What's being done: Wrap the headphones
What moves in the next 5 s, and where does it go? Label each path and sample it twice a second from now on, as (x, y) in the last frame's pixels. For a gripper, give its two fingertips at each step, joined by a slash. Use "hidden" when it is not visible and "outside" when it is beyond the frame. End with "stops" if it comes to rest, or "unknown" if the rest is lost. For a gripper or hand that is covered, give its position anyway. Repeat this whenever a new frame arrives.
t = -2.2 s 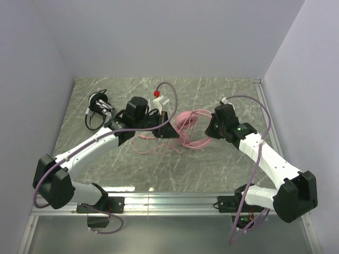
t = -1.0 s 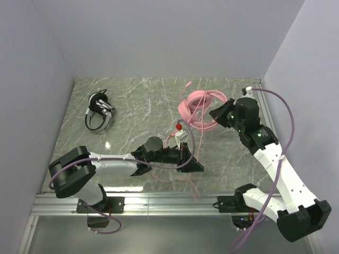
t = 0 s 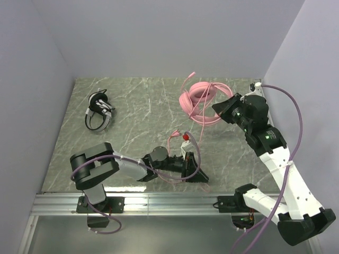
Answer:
pink headphones with cable: (203, 103) (205, 98) (204, 96) (204, 104) (204, 114) (201, 121) (197, 126) (196, 127) (195, 128) (194, 129) (186, 135)
left gripper: (208, 182)/(209, 179) (208, 184)/(209, 181) (207, 181)/(208, 178) (202, 157)/(204, 155) (195, 131)/(196, 129) (192, 121)/(193, 119) (190, 113)/(191, 111) stops
right gripper: (212, 107)/(214, 105) (214, 101)/(216, 99) (215, 100)/(217, 97) (213, 106)/(216, 104) (214, 119)/(217, 115) (211, 125)/(214, 122) (208, 130)/(211, 127) (207, 132)/(210, 129) (207, 133)/(209, 130) (206, 134)/(208, 132) (200, 140)/(202, 137)

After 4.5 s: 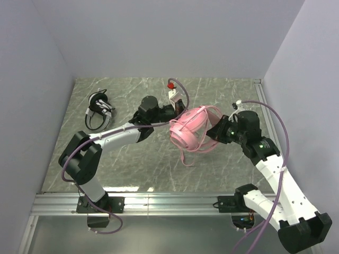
pink headphones with cable: (194, 129) (187, 134) (179, 139) (180, 143) (182, 143) (178, 140) (172, 136) (171, 133) (172, 140) (172, 143) (174, 138)
left gripper: (186, 114)/(188, 112) (188, 113)/(189, 111) (189, 112)/(191, 109) (185, 104)/(187, 101) (177, 105)/(180, 103) (171, 105)/(175, 103) (164, 96)/(168, 94) (163, 90)/(167, 87) (164, 82)/(167, 80) (162, 77)/(165, 75) (151, 88)/(155, 79)
right gripper: (206, 134)/(208, 131) (201, 139)/(203, 137) (195, 145)/(197, 142) (194, 150)/(196, 146) (197, 148)/(198, 145) (195, 145)/(197, 142) (191, 142)/(193, 139) (189, 141)/(191, 138) (189, 147)/(191, 144) (189, 150)/(190, 147) (193, 145)/(194, 142)

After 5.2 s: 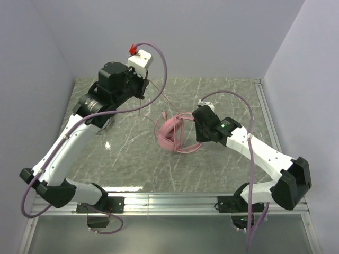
pink headphones with cable: (176, 133) (192, 137) (192, 135) (193, 135) (192, 135) (193, 135) (192, 137) (192, 137) (186, 136) (174, 139) (175, 158)
left gripper: (144, 98)/(148, 83) (144, 111)/(153, 98) (154, 132)/(163, 125) (159, 146)/(167, 137) (164, 142)/(172, 134) (167, 137)/(171, 134) (171, 115)/(174, 113) (170, 101)/(172, 99) (169, 100)/(171, 98) (173, 103)/(175, 101) (168, 87)/(170, 85)
right gripper: (197, 140)/(197, 137) (203, 137)/(203, 133) (203, 136)/(204, 132) (203, 136)/(204, 132) (203, 136)/(204, 132) (203, 136)/(204, 132) (203, 137)/(204, 134) (205, 140)/(206, 137) (202, 140)/(203, 136) (191, 138)/(193, 135) (189, 157)/(190, 154)

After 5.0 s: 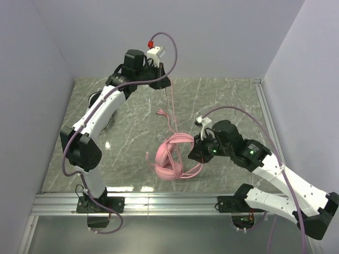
pink headphones with cable: (175, 158) (187, 149) (196, 138) (194, 122) (189, 120) (192, 113) (195, 107) (199, 102) (201, 101) (201, 107) (201, 119)
left gripper: (168, 86)/(171, 84) (165, 94)/(167, 92) (164, 104)/(166, 103) (170, 131)/(172, 129) (180, 153)/(181, 151) (186, 164)/(187, 161) (193, 175)/(194, 171) (199, 184)/(199, 179) (198, 185)/(199, 181) (195, 178)/(196, 176) (194, 163)/(195, 160)
right gripper: (188, 157)/(190, 155) (200, 152)/(201, 149) (210, 145)/(211, 141) (211, 130)/(213, 127) (204, 124)/(206, 121) (205, 118)/(207, 116) (207, 112)/(209, 110) (209, 107)/(211, 105) (211, 107)/(213, 105) (212, 113)/(214, 110) (212, 125)/(214, 122)

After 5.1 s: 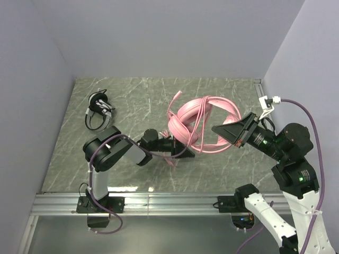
pink headphones with cable: (201, 123) (200, 134) (195, 140) (191, 151) (195, 148) (202, 150) (204, 147) (206, 146) (205, 149) stops
left gripper: (194, 157)/(195, 155) (198, 124)/(199, 122) (201, 111)/(202, 109) (200, 99)/(201, 96) (189, 97)/(191, 95) (182, 106)/(188, 103) (175, 117)/(182, 114) (173, 129)/(179, 127) (178, 140)/(184, 138) (182, 142)/(189, 139) (180, 140)/(187, 137)
right gripper: (211, 129)/(214, 126) (210, 142)/(212, 139) (206, 149)/(208, 147) (202, 157)/(205, 154) (206, 153)/(208, 150) (211, 152)/(213, 149) (214, 150)/(216, 147) (216, 150)/(218, 147) (216, 152)/(218, 149) stops

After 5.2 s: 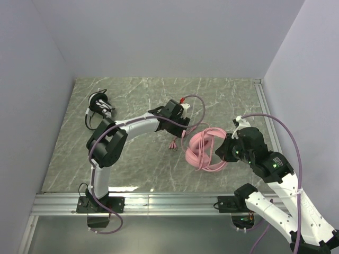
pink headphones with cable: (204, 149) (204, 150) (202, 151) (197, 152) (192, 145) (186, 148) (183, 167) (186, 168) (189, 161) (193, 150) (195, 141)
left gripper: (179, 138)/(185, 134) (178, 138)/(183, 136) (179, 133)/(181, 132) (177, 119)/(180, 117) (177, 112)/(180, 111) (175, 103)/(177, 102) (168, 86)/(170, 84) (158, 79)/(161, 77) (154, 85)/(156, 83) (149, 101)/(151, 98) (145, 111)/(146, 108)
right gripper: (215, 153)/(217, 150) (214, 153)/(217, 150) (213, 154)/(215, 151) (207, 154)/(209, 152) (203, 148)/(205, 145) (197, 151)/(200, 148) (195, 168)/(197, 166) (197, 170)/(199, 167) (200, 164)/(202, 161) (204, 153)/(206, 151) (205, 144)/(207, 142)

